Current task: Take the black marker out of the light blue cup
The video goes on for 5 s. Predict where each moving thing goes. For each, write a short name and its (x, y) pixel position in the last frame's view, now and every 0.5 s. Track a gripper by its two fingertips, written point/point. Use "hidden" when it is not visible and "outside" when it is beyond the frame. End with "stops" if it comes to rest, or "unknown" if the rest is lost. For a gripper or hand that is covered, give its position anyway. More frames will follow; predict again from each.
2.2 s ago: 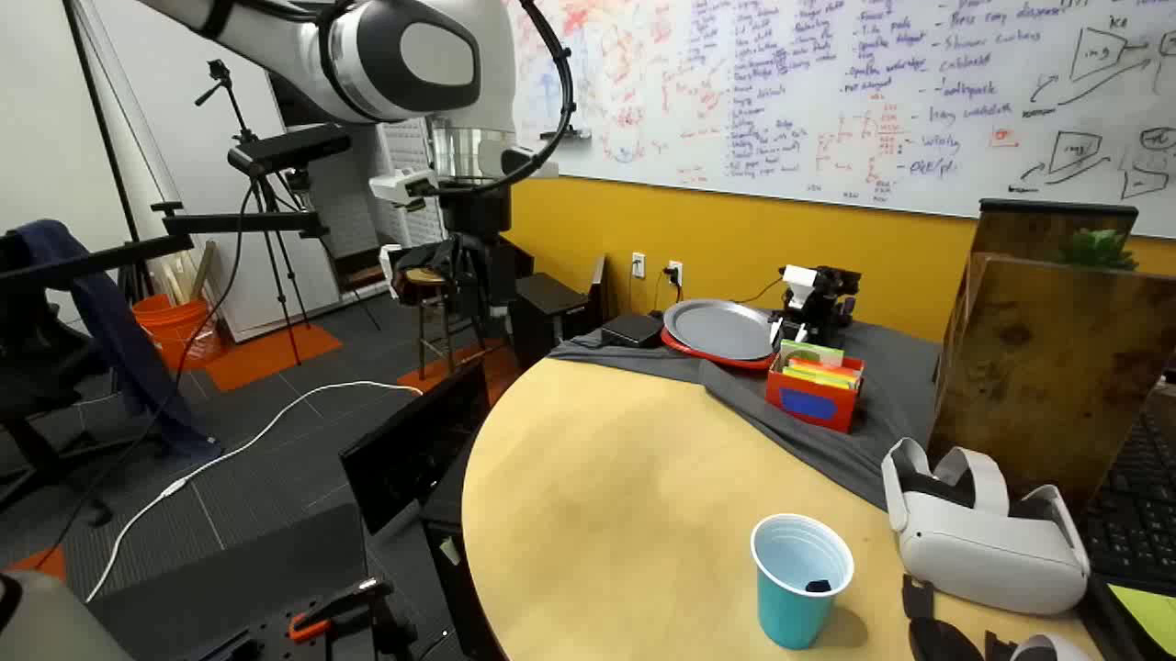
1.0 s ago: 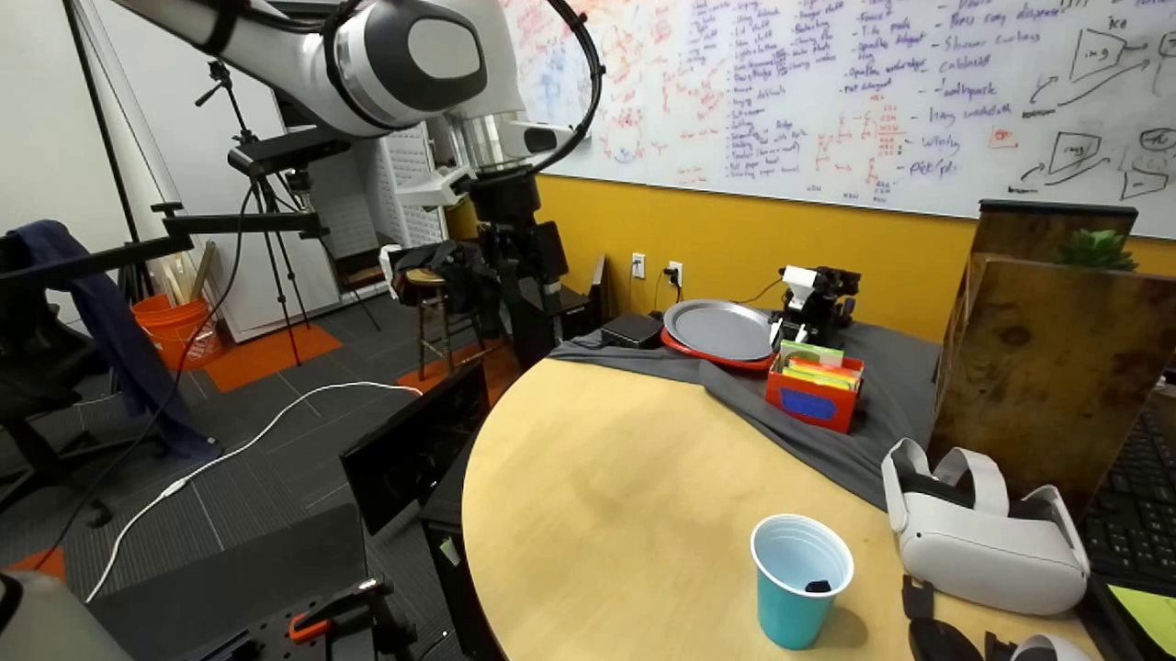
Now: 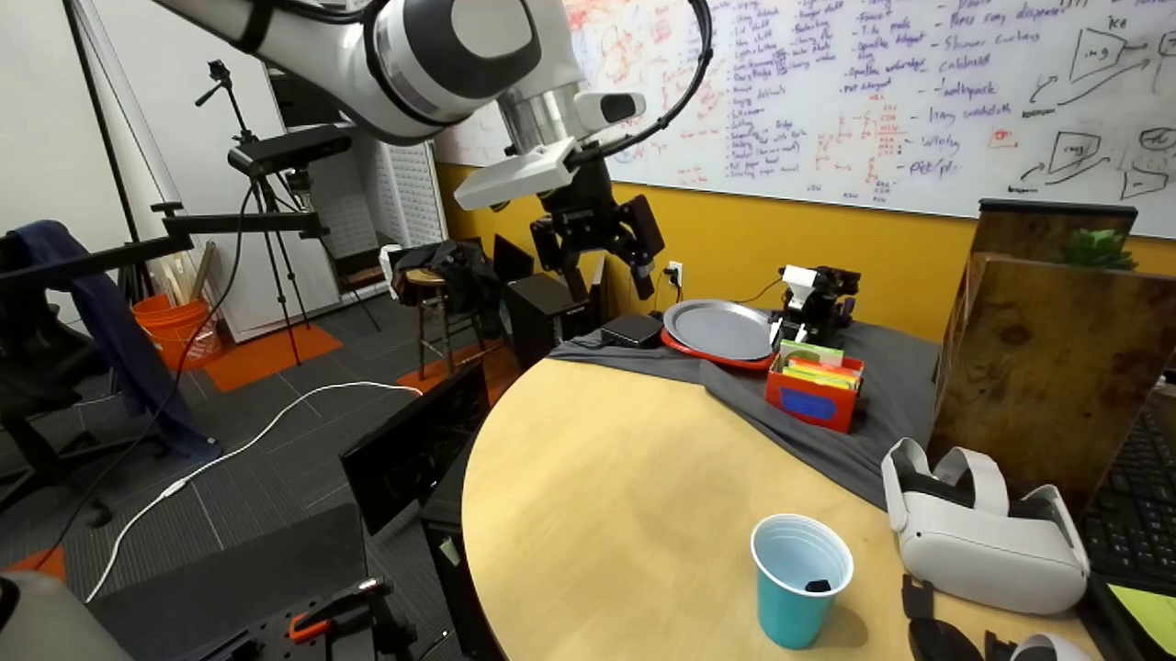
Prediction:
gripper: (646, 295)/(585, 299) (682, 298)/(609, 309) (723, 308)/(641, 325) (757, 342)/(671, 362) (779, 381)/(692, 399) (790, 405)/(700, 421) (789, 408)/(699, 424) (786, 432)/(700, 444) (800, 439)/(729, 450) (812, 472)/(759, 478) (818, 497)/(772, 503)

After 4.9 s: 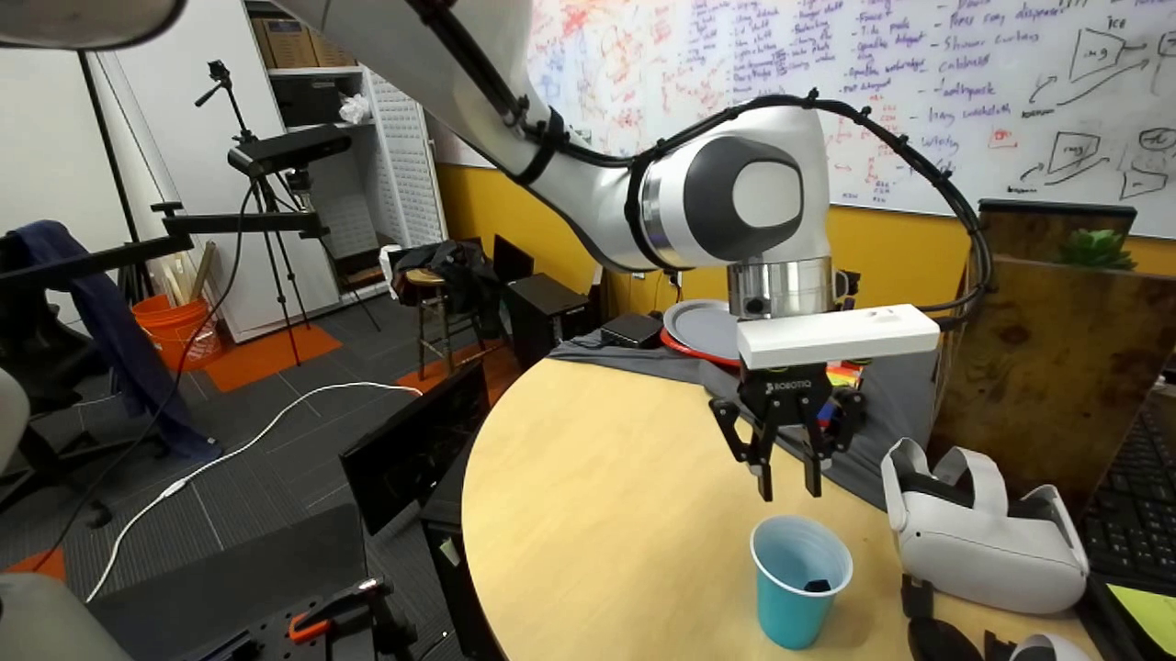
gripper: (814, 491)/(770, 496) (824, 518)/(773, 524) (808, 540)/(778, 543) (815, 546)/(786, 549) (827, 546)/(790, 551) (829, 548)/(793, 554) (826, 556)/(791, 561) (827, 567)/(791, 572) (828, 584)/(791, 588) (823, 592)/(792, 595) (813, 593)/(804, 594)

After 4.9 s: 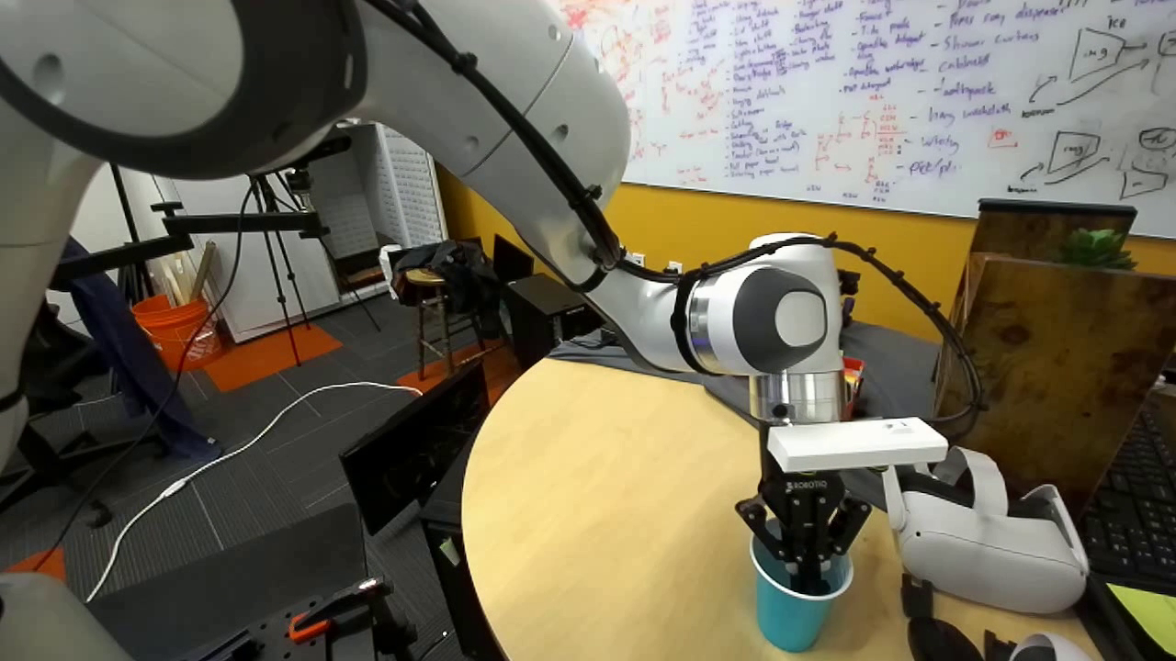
black marker: (803, 608) (803, 601) (801, 575) (786, 544) (778, 512) (765, 477) (742, 441) (702, 416) (674, 406) (667, 393) (664, 386)
gripper: (813, 593)/(803, 594) (814, 587)/(805, 589) (810, 559)/(801, 560) (793, 528)/(784, 529) (791, 495)/(781, 496) (774, 457)/(764, 459) (747, 425)/(739, 428) (706, 406)/(698, 408) (678, 397)/(672, 400) (669, 385)/(663, 387) (670, 381)/(665, 383)

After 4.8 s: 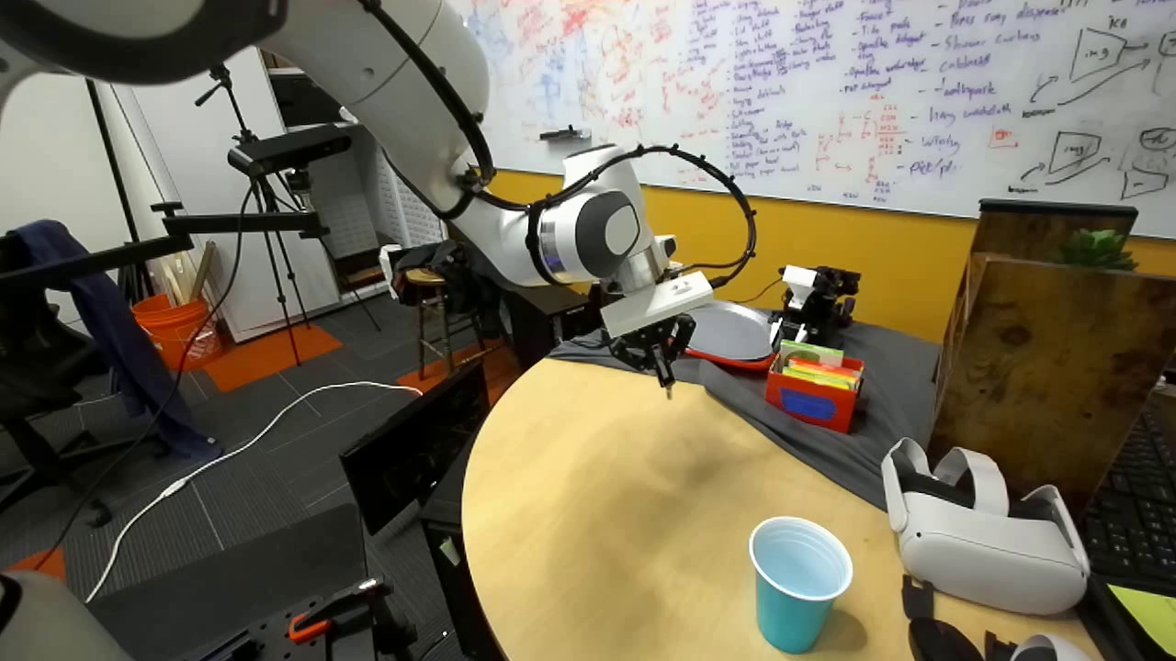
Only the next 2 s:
black marker: (667, 386) (660, 386) (661, 414) (661, 442) (661, 442)
gripper: (671, 380)/(665, 382) (667, 386)/(661, 388) (668, 388)/(643, 397) (681, 378)/(630, 395) (688, 366)/(636, 383)

